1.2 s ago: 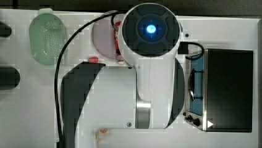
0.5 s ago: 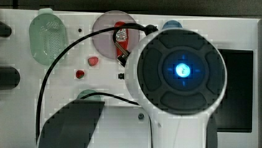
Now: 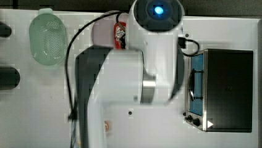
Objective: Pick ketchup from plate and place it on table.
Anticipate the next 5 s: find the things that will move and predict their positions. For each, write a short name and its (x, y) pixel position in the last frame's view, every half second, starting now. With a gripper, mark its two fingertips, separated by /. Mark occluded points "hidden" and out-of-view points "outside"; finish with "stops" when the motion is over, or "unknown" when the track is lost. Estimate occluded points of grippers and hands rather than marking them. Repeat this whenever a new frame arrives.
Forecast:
red ketchup bottle: (121, 42) hidden hidden hidden (121, 41) (121, 40) (122, 38) hidden hidden (143, 80) (137, 88)
gripper: (148, 69)/(129, 50) (137, 60)/(120, 49) (134, 46)/(116, 42) (131, 46)/(115, 45) (129, 49)/(114, 48) (128, 45)/(116, 44) (128, 44)/(116, 42) (132, 41)/(115, 38) (152, 64)/(135, 59) (150, 88)/(137, 84) (146, 93)/(134, 89)

